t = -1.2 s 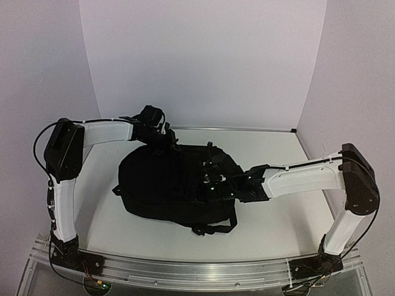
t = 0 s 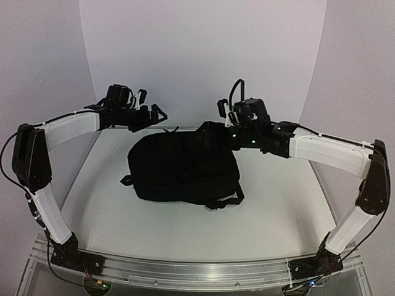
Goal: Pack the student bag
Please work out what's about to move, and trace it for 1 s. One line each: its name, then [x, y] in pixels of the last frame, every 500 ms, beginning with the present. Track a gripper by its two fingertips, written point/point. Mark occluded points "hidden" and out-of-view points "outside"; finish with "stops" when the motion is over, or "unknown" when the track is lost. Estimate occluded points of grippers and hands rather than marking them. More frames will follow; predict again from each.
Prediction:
robot's left gripper: [149, 125]/[166, 118] [84, 144]/[99, 131] [53, 133]/[73, 120]
robot's right gripper: [195, 135]/[217, 139] [267, 132]/[285, 143] [304, 114]/[324, 125]

